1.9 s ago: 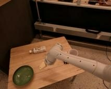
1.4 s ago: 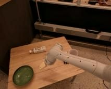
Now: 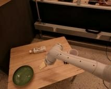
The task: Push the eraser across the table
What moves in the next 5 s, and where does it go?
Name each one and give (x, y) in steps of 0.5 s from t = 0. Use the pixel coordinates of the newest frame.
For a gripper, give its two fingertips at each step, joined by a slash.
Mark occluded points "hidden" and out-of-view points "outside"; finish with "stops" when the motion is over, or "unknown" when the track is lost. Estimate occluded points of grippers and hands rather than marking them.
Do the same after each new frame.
robot's right gripper: (51, 65)/(40, 70) (55, 61)/(43, 65) (68, 63)/(56, 64) (80, 73)/(68, 71) (82, 76)/(69, 72) (77, 72)/(69, 69) (73, 70)/(72, 70) (68, 69)/(67, 69) (65, 67)/(64, 67) (67, 64)/(66, 64) (71, 63)/(70, 62)

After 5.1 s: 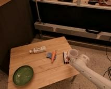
black and white eraser: (66, 57) (66, 57) (66, 57) (66, 57) (66, 57) (66, 57) (66, 57) (65, 57) (65, 57) (64, 56) (63, 56)
robot's right gripper: (72, 62)/(71, 62) (74, 63)/(73, 63) (72, 64)/(72, 64) (70, 63)/(69, 63) (71, 62)/(70, 62) (69, 62)/(69, 61) (69, 61)/(69, 60) (68, 61)/(68, 60) (66, 61)/(66, 61) (60, 61)/(60, 61) (53, 67)/(53, 67)

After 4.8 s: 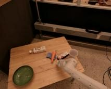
black and white eraser: (63, 56) (63, 56) (63, 56) (63, 56) (63, 56) (63, 56) (63, 56) (63, 56) (62, 56) (62, 55) (61, 53)
robot's right gripper: (56, 64)/(55, 64) (54, 68)/(53, 68) (57, 63)/(56, 63) (58, 62)/(57, 62) (61, 61)/(60, 60) (70, 58)/(69, 57) (67, 59)/(66, 58) (67, 60)/(67, 59) (64, 59)/(64, 58) (63, 58)/(62, 57) (61, 56)/(60, 55)

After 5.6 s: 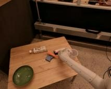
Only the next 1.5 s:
black and white eraser: (60, 51) (60, 49) (60, 47) (60, 45)
robot's right gripper: (60, 53)/(59, 53) (60, 51)/(59, 51) (59, 49)/(59, 49) (60, 47)/(59, 46)

